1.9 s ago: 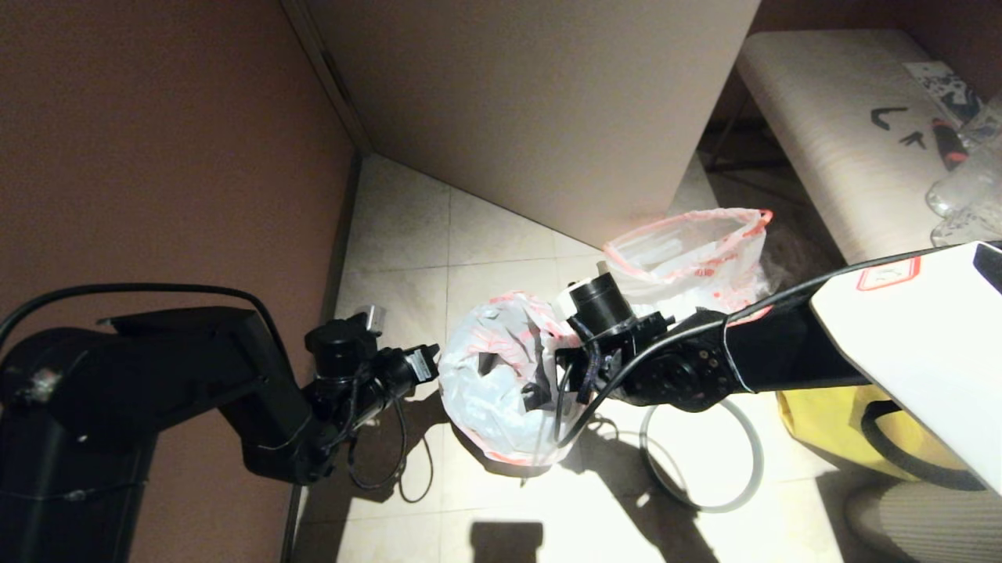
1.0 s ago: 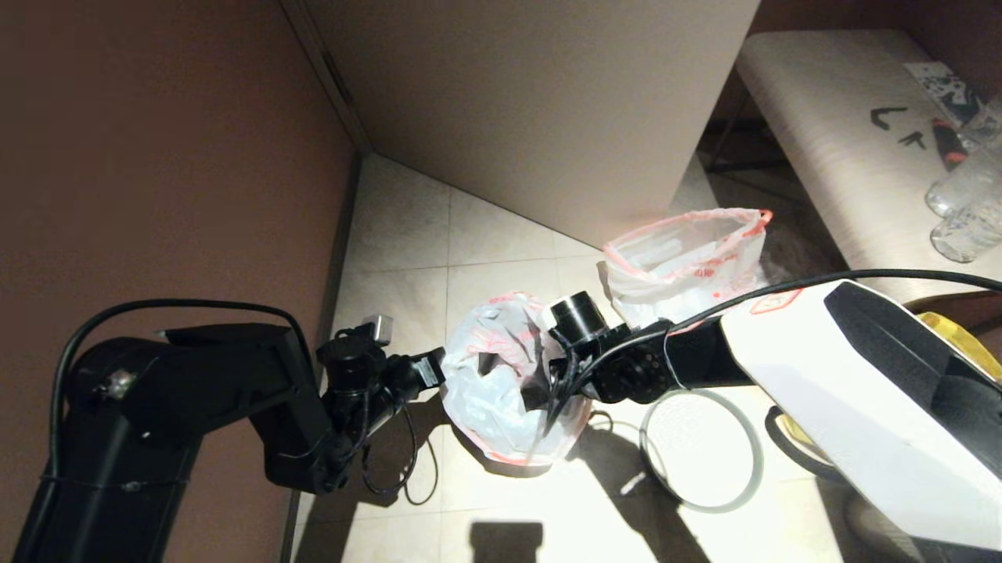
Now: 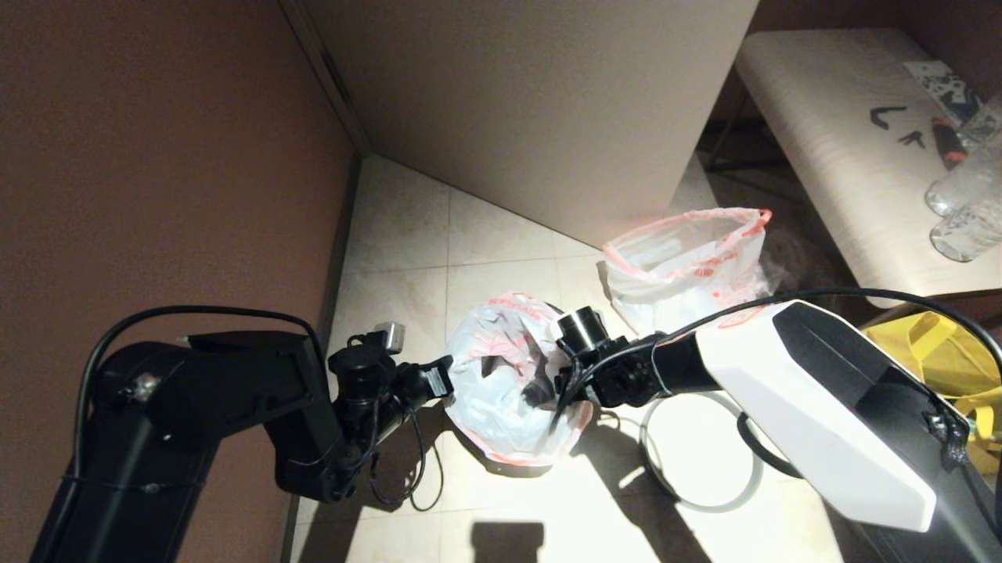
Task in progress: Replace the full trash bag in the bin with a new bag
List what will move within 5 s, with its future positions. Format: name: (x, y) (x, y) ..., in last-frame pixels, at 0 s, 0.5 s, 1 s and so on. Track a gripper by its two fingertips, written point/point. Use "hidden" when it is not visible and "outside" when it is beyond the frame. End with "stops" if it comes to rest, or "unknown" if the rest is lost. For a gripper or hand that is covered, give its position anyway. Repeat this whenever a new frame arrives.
round black trash bin: (518, 386) (520, 388) (517, 419) (542, 446) (565, 466) (567, 467) (592, 458) stops
empty white trash bag with red print: (518, 380) (520, 383) (517, 419) (542, 447) (565, 468) (567, 467) (593, 460) stops
robot's left gripper: (449, 359)/(450, 359) (450, 361)/(451, 361) (437, 347)/(438, 347) (433, 344)/(433, 344) (435, 349)/(436, 349) stops
robot's right gripper: (564, 379)/(620, 372) (576, 383)/(617, 379) (590, 390)/(594, 390) (616, 420)/(620, 419) (619, 447)/(641, 443) (598, 443)/(648, 437) (637, 449)/(704, 441) (655, 434)/(687, 432) (649, 422)/(650, 422) (658, 394)/(659, 394) (669, 385)/(670, 385)

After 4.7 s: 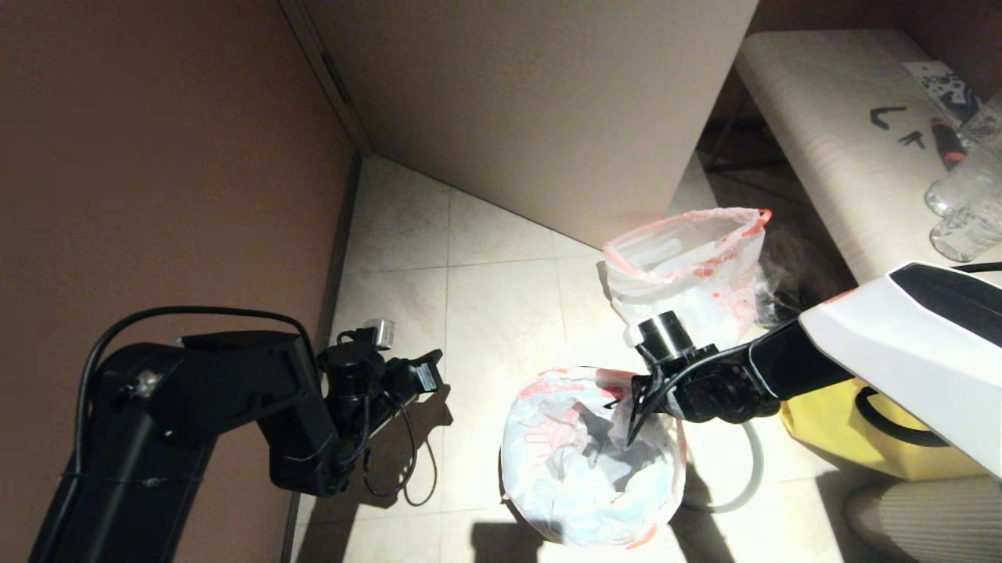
robot's right gripper: (663, 389)/(665, 389) (672, 382)/(673, 382) (669, 397)/(670, 397) (666, 383)/(667, 383) (600, 419)/(601, 419) (582, 433)/(583, 433) (587, 445)/(588, 445) (588, 441)/(589, 441) (667, 435)/(668, 435) (765, 419)/(767, 419) (770, 422)/(771, 421)

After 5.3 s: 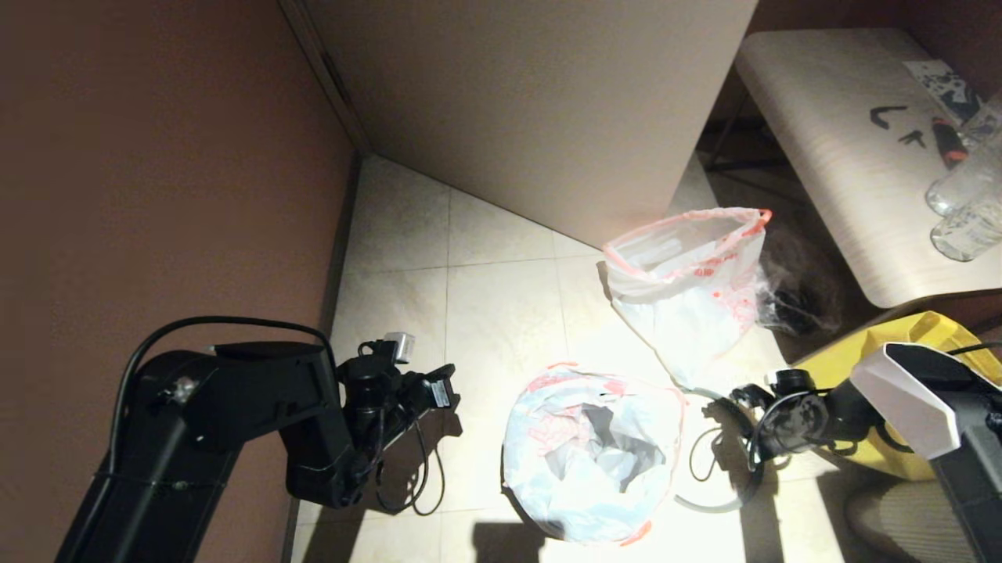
gray bin rim ring: (701, 452) (701, 452) (697, 452) (703, 467) (713, 476) (734, 464) (759, 440) (765, 378) (771, 316) (776, 294) (687, 332)
robot's right gripper: (749, 448)/(760, 444) (734, 442)/(765, 432) (744, 452)/(766, 444) (757, 453)/(758, 452) (774, 455)/(775, 455) (801, 449)/(802, 448) (840, 426)/(841, 426) (846, 379)/(848, 379) (855, 311)/(857, 311) (870, 302)/(872, 302) (781, 331)/(783, 331)

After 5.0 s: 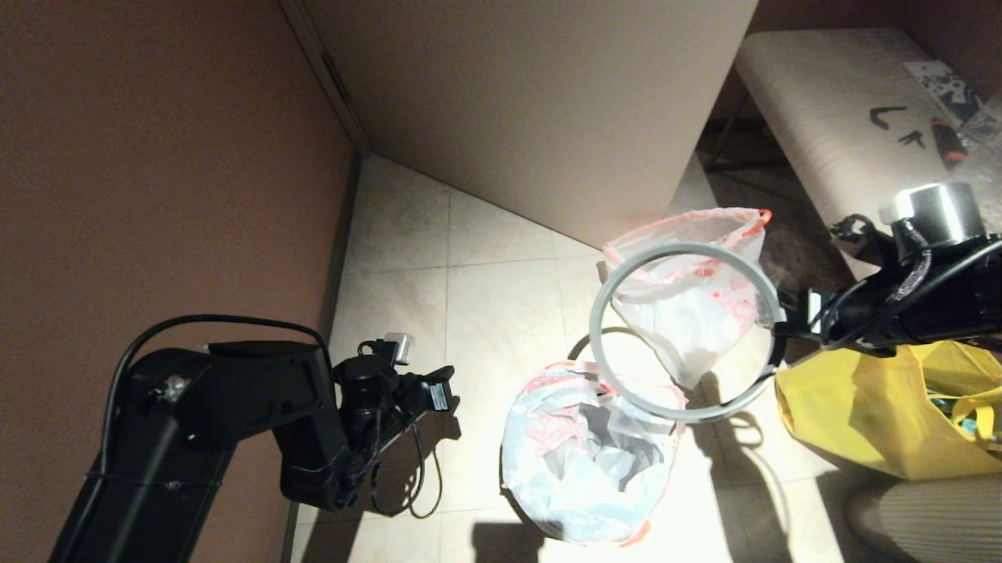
gray bin rim ring: (687, 332) (602, 409) (590, 428) (588, 429) (587, 427) (587, 427) (587, 427) (584, 419) (584, 422) stops
robot's right gripper: (781, 331)/(783, 331) (685, 393)/(686, 393) (671, 413)/(673, 413) (673, 416)/(675, 416) (673, 412)/(674, 412) (657, 393)/(683, 388) (641, 392)/(688, 378) (658, 389)/(660, 389) (658, 390)/(660, 389) (667, 404)/(669, 404) (660, 402)/(662, 402)

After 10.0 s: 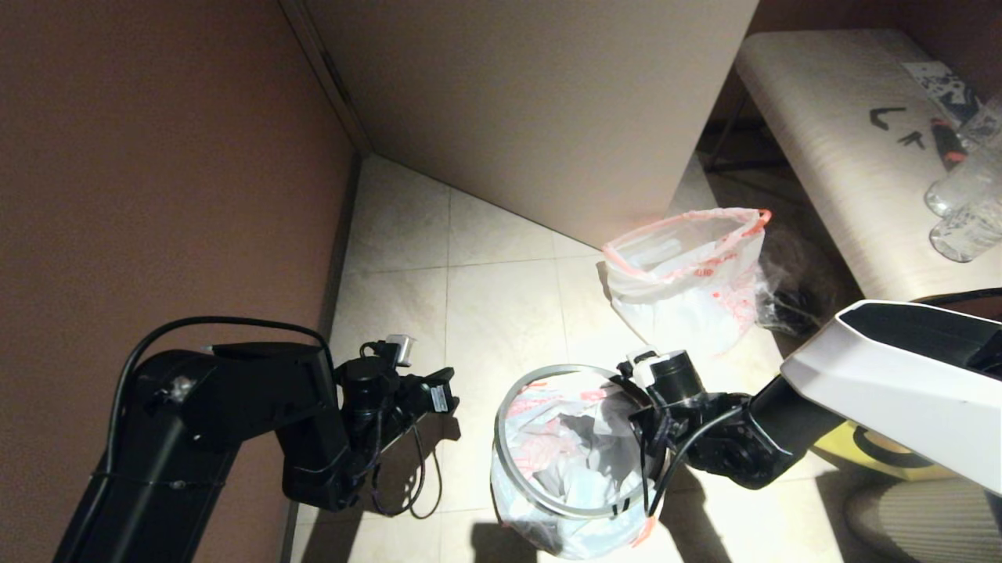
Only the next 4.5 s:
gray bin rim ring: (576, 441) (581, 436) (573, 451) (569, 465) stops
robot's left gripper: (451, 371)/(452, 371) (450, 370)/(451, 370) (451, 370)/(451, 370) (451, 373)/(452, 373) (451, 374)/(451, 374) (451, 373)/(451, 373) (451, 374)/(452, 374) (451, 374)/(452, 374) (451, 375)/(452, 375) (471, 409)/(472, 409)
robot's right gripper: (656, 407)/(659, 406) (662, 398)/(664, 397) (650, 415)/(652, 414) (648, 432)/(651, 431) (651, 425)/(654, 424) (657, 420)/(659, 419) (653, 423)/(655, 422) (647, 425)/(657, 421) (638, 430)/(681, 412) (618, 433)/(655, 420)

